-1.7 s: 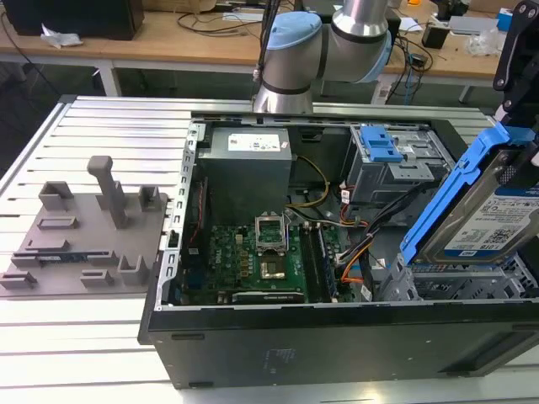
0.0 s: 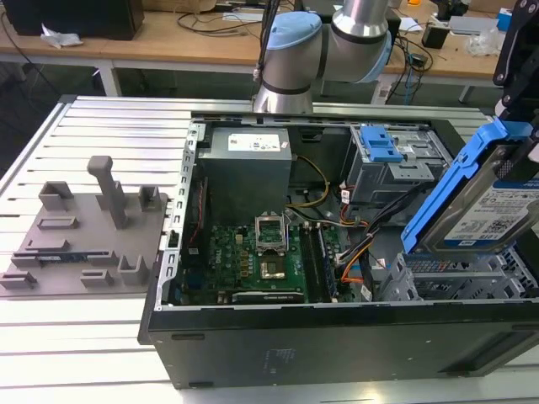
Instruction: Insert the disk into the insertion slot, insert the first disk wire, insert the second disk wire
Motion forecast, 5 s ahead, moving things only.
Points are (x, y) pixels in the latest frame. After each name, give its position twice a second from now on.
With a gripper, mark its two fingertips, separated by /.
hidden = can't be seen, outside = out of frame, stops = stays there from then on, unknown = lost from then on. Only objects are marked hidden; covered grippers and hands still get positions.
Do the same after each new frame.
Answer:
hard disk in blue caddy: (491, 193) (491, 193) (492, 193) (496, 195) (499, 195) (501, 196) (499, 194) (496, 193) (493, 196) (491, 199) (489, 202)
gripper: (491, 153)/(508, 177) (491, 153)/(508, 177) (492, 153)/(509, 177) (495, 155)/(512, 179) (497, 157)/(514, 181) (498, 157)/(515, 181) (496, 154)/(512, 177) (493, 155)/(509, 177) (491, 158)/(507, 180) (489, 162)/(505, 184) (487, 164)/(502, 187)

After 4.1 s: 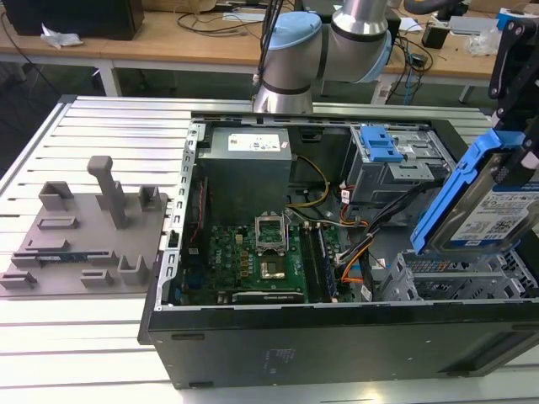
hard disk in blue caddy: (493, 197) (490, 200) (489, 202) (488, 204) (487, 206) (487, 208) (486, 209) (484, 212) (482, 215) (480, 218) (477, 224)
gripper: (491, 159)/(506, 181) (488, 163)/(504, 185) (486, 165)/(502, 187) (486, 167)/(500, 189) (485, 168)/(500, 190) (484, 170)/(499, 192) (484, 173)/(499, 195) (483, 174)/(497, 197) (481, 178)/(495, 201) (478, 182)/(492, 205) (475, 188)/(488, 210)

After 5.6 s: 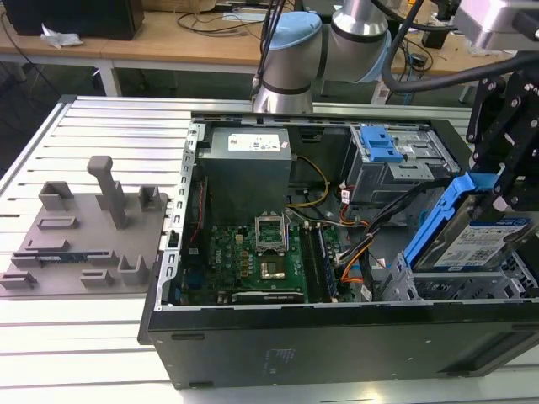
hard disk in blue caddy: (472, 231) (458, 249) (432, 283) stops
gripper: (470, 196)/(482, 219) (465, 205)/(477, 227) (461, 208)/(476, 236) (461, 209)/(476, 237) (460, 210)/(475, 238) (460, 211)/(475, 239) (459, 210)/(474, 238) (454, 203)/(470, 228) (450, 191)/(465, 213) (450, 180)/(464, 200) (479, 181)/(495, 201)

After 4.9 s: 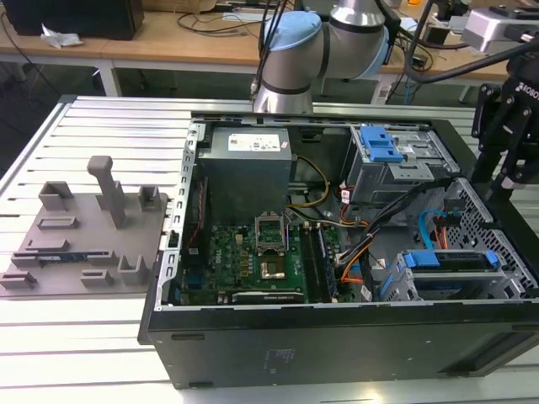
gripper: (479, 181)/(495, 200) (481, 183)/(496, 202) (484, 189)/(499, 208) (470, 183)/(485, 199) (467, 182)/(481, 197) (465, 184)/(478, 198) (459, 182)/(472, 195) (450, 178)/(462, 189) (450, 183)/(462, 193) (451, 187)/(463, 198) (454, 192)/(463, 199)

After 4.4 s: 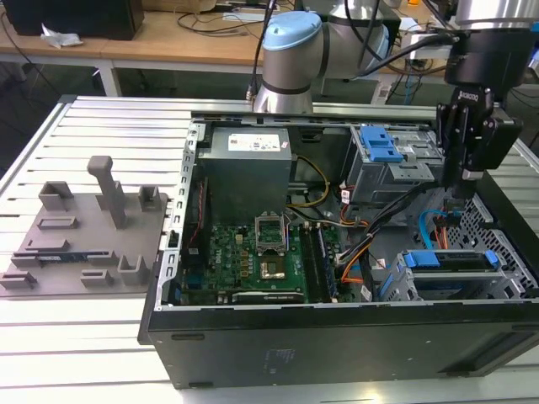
gripper: (450, 186)/(463, 197) (453, 190)/(464, 200) (455, 195)/(462, 201) (456, 199)/(463, 205) (456, 202)/(463, 207) (455, 202)/(462, 208) (453, 200)/(460, 205) stops

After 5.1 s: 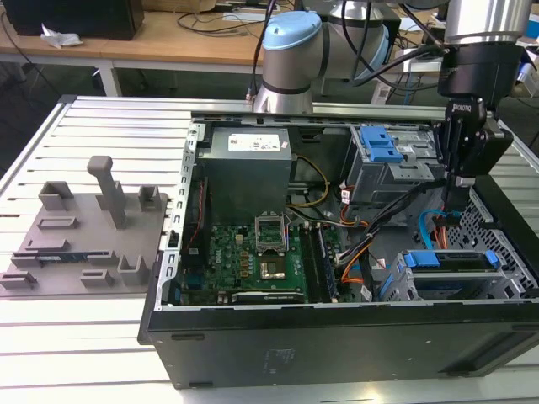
gripper: (455, 203)/(458, 204) (455, 202)/(457, 204) (453, 203)/(456, 205) (452, 201)/(455, 204) (450, 196)/(452, 198) (449, 183)/(450, 187) (455, 190)/(458, 194) (465, 208)/(468, 212) (473, 221)/(475, 225) (472, 220)/(474, 224) (469, 215)/(471, 220)

